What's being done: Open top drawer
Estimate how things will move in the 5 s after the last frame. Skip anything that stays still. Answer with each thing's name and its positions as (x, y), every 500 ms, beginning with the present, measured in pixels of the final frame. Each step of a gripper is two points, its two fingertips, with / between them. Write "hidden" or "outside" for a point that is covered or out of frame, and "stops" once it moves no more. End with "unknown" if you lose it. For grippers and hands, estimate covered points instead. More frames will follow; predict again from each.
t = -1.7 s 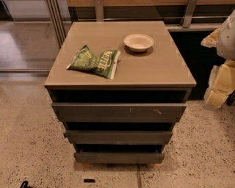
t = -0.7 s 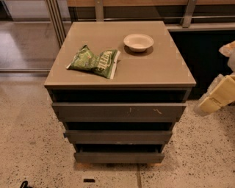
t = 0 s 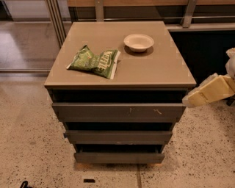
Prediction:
robot gripper with yellow fingers: (185, 103)/(227, 52) (190, 93)/(217, 60) (195, 84)/(207, 68) (194, 82)/(197, 78) (179, 102)/(182, 99) (167, 124)/(171, 121) (174, 125)/(178, 122) (179, 120)/(183, 118) (169, 117)/(173, 115) (159, 109)/(163, 107) (160, 106)/(164, 104)

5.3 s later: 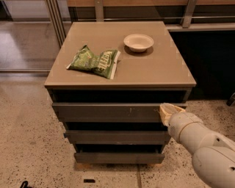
gray top drawer: (119, 107) (119, 107) (119, 107) (119, 107) (119, 107) (119, 107) (119, 107) (119, 107) (119, 108) (119, 111) (119, 117)
robot gripper with yellow fingers: (161, 105)/(165, 104) (161, 102)/(165, 100) (157, 99)/(161, 97) (153, 96)/(158, 95) (153, 95)/(158, 94) (153, 95)/(157, 93) (152, 97)/(157, 95) (153, 98)/(157, 97) (154, 99)/(158, 98) (157, 102)/(161, 100) (160, 106)/(164, 105)

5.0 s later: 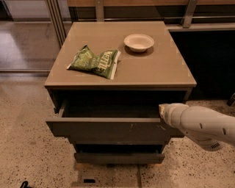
gray top drawer: (119, 117) (118, 118) (118, 119) (118, 121) (118, 124) (117, 127) (117, 127) (117, 128) stops
robot gripper with yellow fingers: (160, 106)/(164, 105) (160, 109)/(164, 108) (159, 112)/(163, 111) (160, 116)/(164, 115) (161, 123)/(165, 122) (161, 128)/(165, 126) (160, 130)/(164, 128) (159, 132)/(163, 130) (160, 131)/(164, 130) (162, 129)/(166, 128) (164, 124)/(168, 123)

